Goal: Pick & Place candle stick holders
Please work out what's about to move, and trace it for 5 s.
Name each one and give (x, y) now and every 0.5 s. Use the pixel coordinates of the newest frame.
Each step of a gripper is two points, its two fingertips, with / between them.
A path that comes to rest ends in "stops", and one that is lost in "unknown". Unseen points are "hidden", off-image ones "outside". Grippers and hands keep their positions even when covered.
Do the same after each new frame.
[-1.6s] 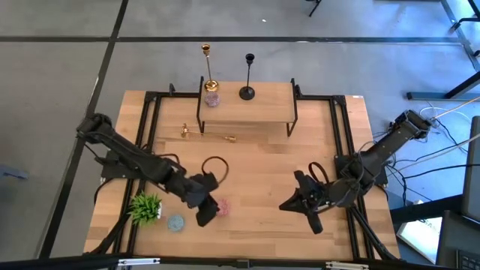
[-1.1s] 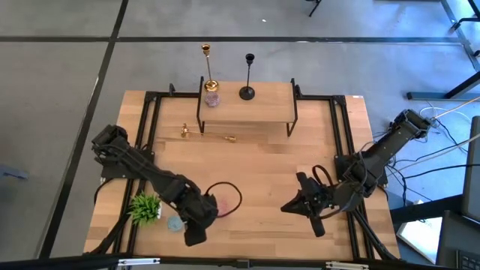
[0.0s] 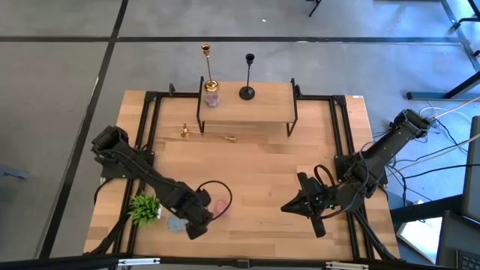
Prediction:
pink glass candle holder: (221, 207) hidden hidden hidden hidden hidden hidden hidden hidden (247, 116) (250, 127)
robot's left gripper: (190, 209)/(196, 222) (208, 213)/(214, 226) (215, 201)/(223, 213) (217, 197)/(224, 209) (218, 197)/(226, 211) (217, 202)/(224, 217) (219, 200)/(226, 215) (221, 201)/(227, 214) (242, 161)/(249, 174) (242, 117)/(255, 122) (248, 127)/(256, 138)

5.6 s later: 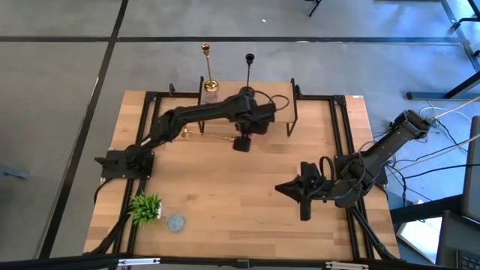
pink glass candle holder: hidden (250, 119) (250, 111) (249, 109) stops
robot's left gripper: (248, 126)/(245, 140) (251, 114)/(251, 128) (249, 108)/(250, 122) (250, 105)/(250, 119) (247, 105)/(247, 118) (247, 103)/(246, 118) (246, 103)/(246, 118) (246, 101)/(246, 116) stops

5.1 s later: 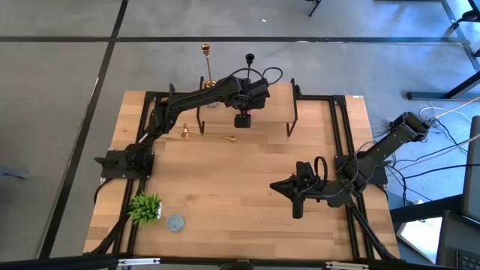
robot's right gripper: (270, 185)/(270, 185) (270, 185)/(270, 185) (270, 186)/(270, 186) (270, 186)/(270, 186) (270, 186)/(270, 186) (272, 178)/(272, 177) (271, 181)/(274, 176) (272, 182)/(273, 179) stops

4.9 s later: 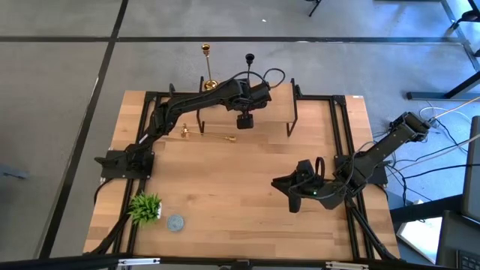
robot's left gripper: (246, 98)/(247, 114) (246, 99)/(247, 115) (246, 100)/(247, 115) (246, 99)/(247, 116) (245, 98)/(246, 117) (241, 95)/(242, 115) (237, 98)/(240, 117) (237, 103)/(241, 123) (234, 126)/(240, 145) (233, 156)/(240, 177) (227, 176)/(236, 198)
robot's right gripper: (272, 184)/(273, 180) (272, 184)/(273, 180) (272, 183)/(273, 180) (272, 183)/(273, 180) (272, 183)/(273, 180) (272, 183)/(273, 180) (272, 184)/(273, 181) (272, 187)/(273, 184) (272, 195)/(273, 191) (274, 205)/(275, 201) (276, 208)/(276, 204)

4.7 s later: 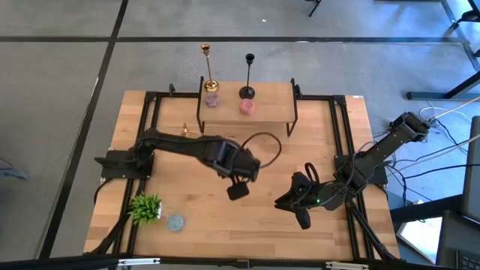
robot's left gripper: (231, 165)/(239, 186) (221, 194)/(227, 217) (212, 229)/(215, 254) (205, 213)/(212, 236) (202, 203)/(208, 222) (199, 193)/(205, 212) (187, 157)/(199, 170) (202, 136)/(213, 148) (209, 135)/(213, 152) (219, 133)/(219, 149) (216, 132)/(216, 144)
robot's right gripper: (275, 206)/(275, 202) (276, 208)/(276, 204) (276, 208)/(276, 204) (275, 207)/(275, 203) (273, 202)/(273, 198) (266, 183)/(267, 180) (260, 159)/(262, 157) (260, 157)/(262, 155) (260, 156)/(262, 154) (261, 158)/(263, 155) (261, 161)/(263, 158)

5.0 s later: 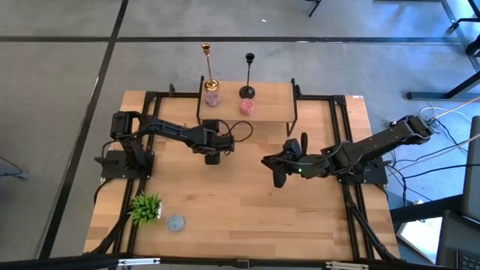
gold candlestick holder: (208, 135) (208, 135) (208, 135) (208, 135) (207, 137) (210, 144) (220, 163) (220, 161) (239, 153) (245, 145) (249, 140)
robot's left gripper: (216, 132)/(216, 144) (216, 133)/(216, 146) (216, 136)/(215, 147) (215, 135)/(213, 143) (220, 136)/(217, 143) (216, 141)/(215, 143) (225, 164)/(225, 165) (226, 156)/(226, 156) (244, 144)/(244, 144) (251, 135)/(251, 135) (253, 129)/(253, 129)
robot's right gripper: (261, 161)/(263, 158) (259, 161)/(262, 158) (255, 164)/(257, 161) (255, 162)/(257, 159) (255, 162)/(257, 159) (251, 164)/(253, 162) (250, 172)/(252, 169) (261, 178)/(261, 174) (262, 180)/(261, 176) (258, 157)/(256, 148) (251, 145)/(250, 136)

